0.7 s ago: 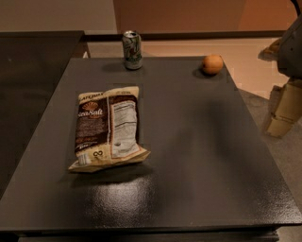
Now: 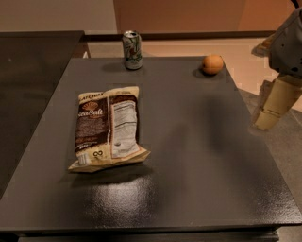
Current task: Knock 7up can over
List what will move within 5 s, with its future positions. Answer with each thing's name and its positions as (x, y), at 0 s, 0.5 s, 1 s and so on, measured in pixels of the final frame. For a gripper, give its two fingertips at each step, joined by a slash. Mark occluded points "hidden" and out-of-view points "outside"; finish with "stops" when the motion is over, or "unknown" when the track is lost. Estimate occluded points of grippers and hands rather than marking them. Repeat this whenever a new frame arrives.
robot gripper with beige fingers: (256, 132)/(253, 52) (230, 117)/(236, 47) (207, 103)/(220, 42) (188, 90)/(206, 38) (174, 82)/(196, 37) (158, 77)/(181, 37) (143, 75)/(166, 40) (130, 69)/(154, 39) (122, 64)/(143, 38) (117, 58)/(134, 39) (119, 53)/(127, 44)

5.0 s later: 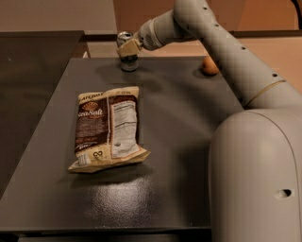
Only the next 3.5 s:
green and silver 7up can: (127, 52) (135, 55) (143, 59) (151, 64) (159, 75) (161, 81) (161, 84) (160, 84)
robot gripper with beige fingers: (119, 53)/(127, 44) (126, 57)/(133, 48) (133, 62)/(140, 51) (141, 67)/(147, 56) (149, 78)/(154, 66) (151, 83)/(155, 71) (151, 86)/(155, 74) (150, 88)/(153, 76)

